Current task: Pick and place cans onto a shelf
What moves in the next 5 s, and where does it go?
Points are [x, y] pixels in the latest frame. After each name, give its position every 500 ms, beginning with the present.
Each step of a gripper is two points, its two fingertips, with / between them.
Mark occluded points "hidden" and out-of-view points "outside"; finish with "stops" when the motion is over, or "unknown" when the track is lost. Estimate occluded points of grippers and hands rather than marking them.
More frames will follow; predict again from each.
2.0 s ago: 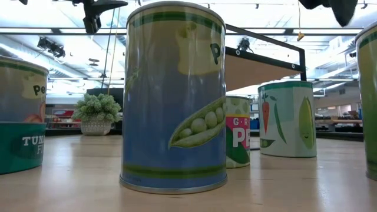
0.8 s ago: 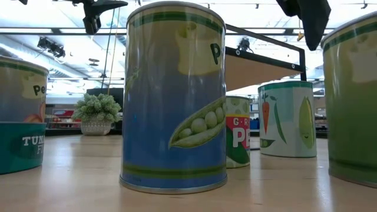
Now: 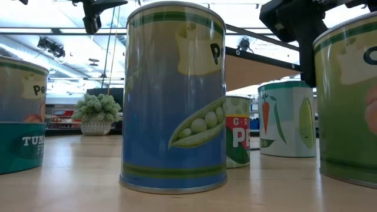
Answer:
tall green fruit can: [357, 100] [336, 21] hidden [218, 32] hidden hidden hidden hidden hidden hidden hidden
robot's left gripper: [128, 2]/outside [128, 2]/outside [128, 5]/outside [128, 14]/[130, 1] [126, 18]/[129, 6] [126, 18]/[129, 6] [126, 18]/[129, 6] [126, 17]/[129, 6] [126, 17]/[129, 6] [129, 10]/outside [125, 19]/outside
robot's right gripper: outside/[317, 86] outside/[288, 22] outside [213, 8]/[219, 21] [210, 40]/[214, 46] [211, 57]/[210, 63] [211, 60]/[209, 66] [212, 60]/[212, 62] [209, 60]/[210, 61] [207, 53]/[210, 54] [204, 37]/[207, 41]

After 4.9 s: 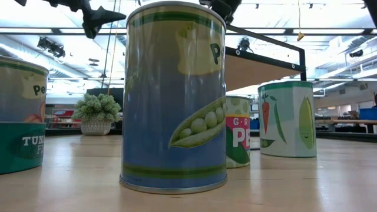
peaches can: [18, 109] [18, 109] [18, 109] [18, 109] [18, 109] [18, 109] [18, 109] [25, 107] [51, 95] [76, 84] [104, 68]
robot's left gripper: [126, 17]/outside [102, 35]/[95, 13] [31, 46]/[6, 16] outside outside outside [15, 123]/[9, 106] [22, 122]/[18, 111] [49, 108]/[45, 100] [83, 90]/[83, 89] [111, 69]/[111, 69]
robot's right gripper: [204, 40]/[207, 43] [208, 11]/[212, 19] outside/[223, 4] outside outside outside outside/[223, 1] outside/[223, 3] outside/[217, 10] [204, 1]/[212, 14] [205, 4]/[213, 16]

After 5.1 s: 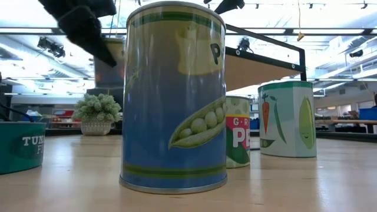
peaches can: [110, 64] [131, 52] hidden hidden hidden hidden hidden hidden hidden hidden hidden
robot's left gripper: [117, 66]/[117, 65] [138, 56]/[135, 46] [157, 57]/[159, 50] [170, 73]/[172, 65] [170, 77]/[173, 71] [169, 78]/[174, 71] [170, 67]/[175, 61] [166, 48]/[171, 43] [166, 28]/[170, 15] [159, 25]/[156, 6] outside
robot's right gripper: [204, 3]/[213, 15] outside/[209, 9] outside/[209, 8] outside/[208, 7] outside/[208, 7] outside/[208, 6] outside/[207, 2] outside/[207, 2] outside/[211, 7] outside outside

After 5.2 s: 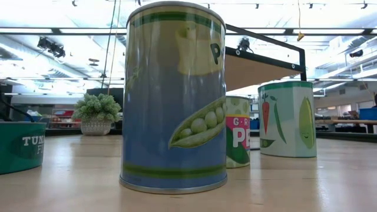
blue and yellow peas can: [174, 98] [174, 98] [181, 97] [197, 95] [197, 95] [168, 96] [163, 96] [188, 49] [198, 26] [192, 39] [185, 52]
robot's left gripper: outside [113, 63]/[35, 5] [172, 95]/[130, 69] [194, 76]/[141, 26] [196, 72]/[149, 12] [195, 71]/[148, 10] [188, 76]/[147, 30] [202, 45]/outside outside [205, 9]/outside [180, 52]/[192, 43]
robot's right gripper: outside outside outside/[283, 10] outside outside/[270, 59] [230, 63]/[220, 88] [267, 31]/[246, 67] outside/[273, 22] outside outside outside

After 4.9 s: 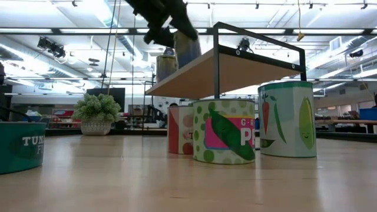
blue and yellow peas can: [188, 50] [175, 59] [174, 61] [174, 62] stops
robot's left gripper: [184, 49]/[196, 38] [172, 60]/[184, 53] [172, 66]/[185, 59] [174, 55]/[187, 49] [179, 34]/[188, 32] [181, 36]/[184, 46] [182, 33]/[186, 44] outside outside outside [123, 17]/[119, 5]
robot's right gripper: outside outside outside outside outside outside outside outside outside outside/[346, 34] [364, 77]/[341, 99]

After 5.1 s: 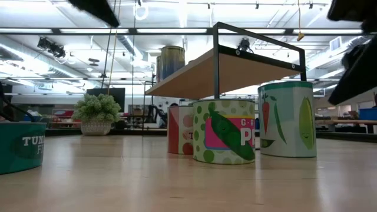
white mixed vegetables can: [287, 120] [287, 120] [287, 119] [293, 115] [314, 57] hidden [262, 5] [243, 29] [243, 42] hidden hidden
robot's left gripper: [118, 27]/[113, 17] [102, 62]/[98, 51] [99, 48]/[97, 32] [108, 35]/[107, 16] [125, 33]/[125, 10] [141, 10]/outside [143, 10]/outside [144, 23]/[149, 12] [143, 27]/[149, 18] stops
robot's right gripper: [351, 83]/[332, 104] [296, 93]/[292, 110] [274, 118]/[276, 128] [280, 114]/[278, 125] [307, 48]/[295, 79] outside outside/[251, 8] [232, 21]/[238, 38] [225, 46]/[234, 55] [218, 61]/[229, 67] [218, 67]/[230, 73]

